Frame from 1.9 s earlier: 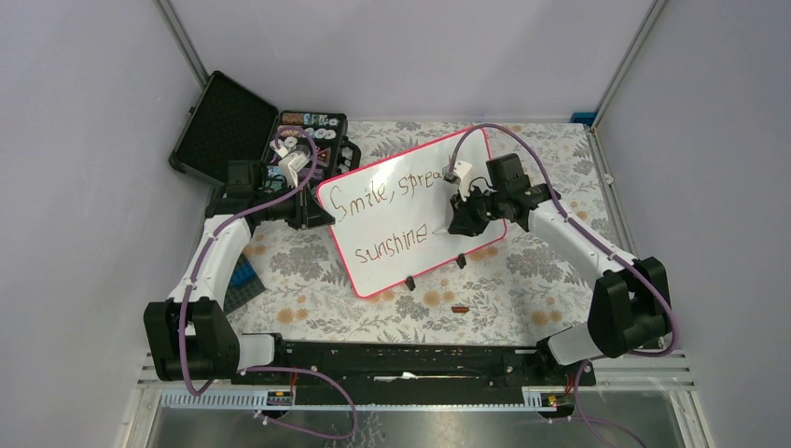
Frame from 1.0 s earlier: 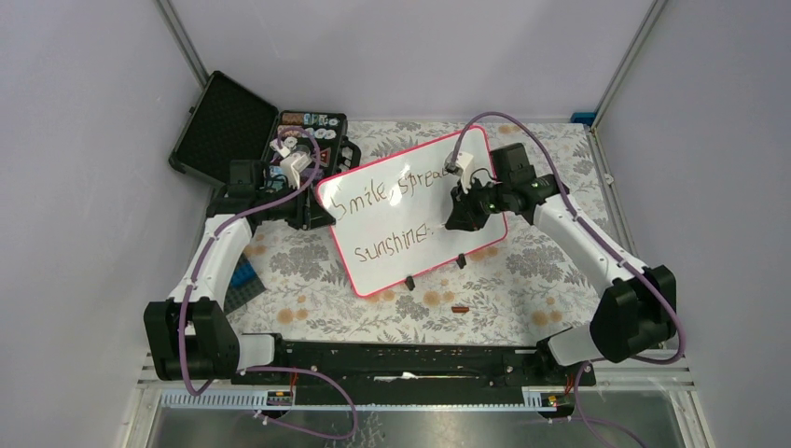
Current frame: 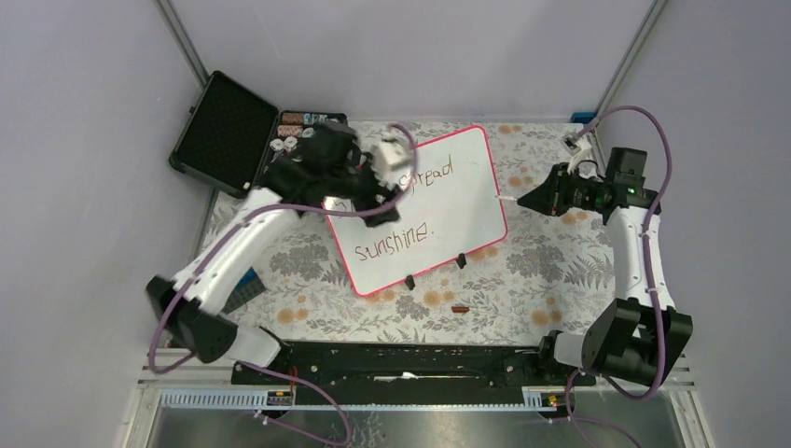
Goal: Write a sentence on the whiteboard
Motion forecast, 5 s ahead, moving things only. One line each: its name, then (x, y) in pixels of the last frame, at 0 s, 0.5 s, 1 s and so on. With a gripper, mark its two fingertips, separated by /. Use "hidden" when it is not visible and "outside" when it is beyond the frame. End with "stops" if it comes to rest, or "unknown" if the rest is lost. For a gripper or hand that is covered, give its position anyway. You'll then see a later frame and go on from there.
white marker pen: (520, 200) (528, 201) (535, 202) (535, 202) (535, 202) (534, 203) (519, 210) (477, 229) (465, 237) (457, 241) (453, 241)
red marker cap: (460, 309) hidden hidden hidden hidden hidden hidden (415, 238) (415, 244) stops
robot's left gripper: (388, 194)/(399, 217) (454, 276)/(456, 298) (459, 300)/(461, 318) (456, 304)/(458, 313) (457, 308)/(457, 312) (449, 302)/(449, 305) (431, 249)/(432, 253) (407, 240)/(408, 243) (408, 246)/(409, 249) stops
robot's right gripper: (518, 200)/(520, 200) (533, 202)/(534, 202) (533, 200)/(535, 200) (533, 200)/(535, 200) (533, 201)/(534, 201) (532, 202)/(533, 202) (517, 208)/(518, 208) (472, 232)/(472, 231) (459, 243)/(459, 242) stops

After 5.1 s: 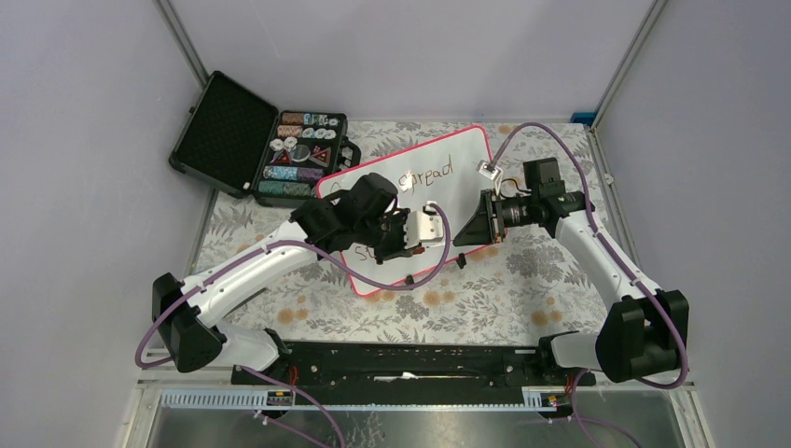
robot's right gripper: (453, 242)/(453, 241) (452, 243)/(452, 242) (450, 244)/(450, 243) (449, 245)/(449, 244) (449, 245)/(450, 244) (450, 245)/(450, 244) (449, 246)/(449, 245) (449, 248)/(449, 246) (447, 249)/(448, 248) (443, 249)/(444, 248) (436, 246)/(437, 245)

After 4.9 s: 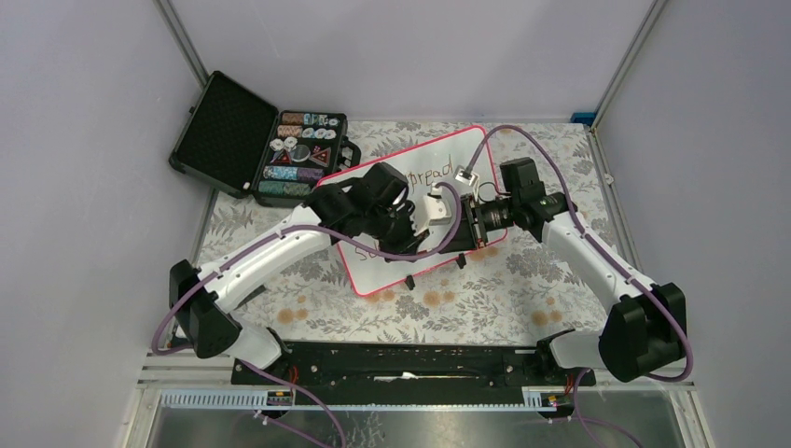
white marker pen: (442, 249) (435, 213) (433, 177) (432, 181) (429, 186) (427, 189) (425, 195) (424, 198) (423, 200) (422, 210) (421, 216)
red marker cap: (419, 252) (405, 216) (402, 176) (400, 179) (397, 185) (394, 189) (395, 195) (394, 197) (393, 200) (391, 210) (391, 216)
robot's left gripper: (416, 255)/(417, 258) (405, 187)/(413, 209) (386, 171)/(392, 178) (387, 175)/(388, 181) (392, 181)/(392, 185) (395, 185)/(395, 187) (398, 192)/(398, 193) (398, 194)/(398, 195) (397, 197)/(397, 198) (391, 208)/(391, 209) (391, 213)/(392, 214)
robot's right gripper: (437, 250)/(437, 249) (431, 212)/(431, 211) (432, 177)/(432, 176) (431, 178)/(431, 178) (426, 185)/(425, 185) (422, 189)/(422, 188) (418, 195)/(417, 194) (415, 198)/(414, 198) (413, 201)/(413, 200) (444, 183)/(446, 177) (433, 232)/(441, 209)

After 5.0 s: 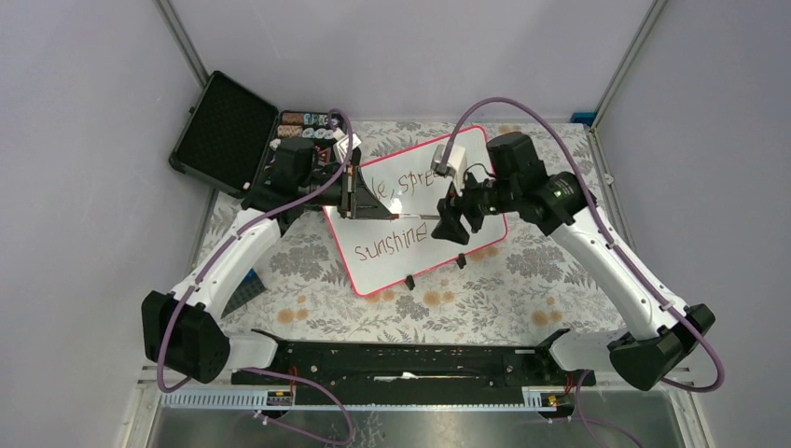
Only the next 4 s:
white marker pen: (421, 217) hidden hidden hidden (496, 194) (537, 223) (534, 242) (532, 251) (533, 252)
red marker cap: (391, 217) hidden hidden hidden (477, 173) (525, 201) (523, 221) (522, 232) (522, 233)
robot's left gripper: (391, 214)/(392, 214) (397, 223)/(398, 223) (399, 227)/(399, 227) (393, 226)/(401, 227) (337, 164)/(355, 167) (268, 171)/(296, 169) (262, 196)/(293, 194) (264, 203)/(294, 200) (263, 196)/(291, 193)
robot's right gripper: (432, 234)/(440, 210) (415, 240)/(420, 218) (412, 231)/(413, 227) (416, 232)/(417, 229) (486, 187)/(488, 185) (533, 212)/(536, 212) (527, 235)/(530, 234) (526, 243)/(533, 241) (521, 204)/(550, 199)

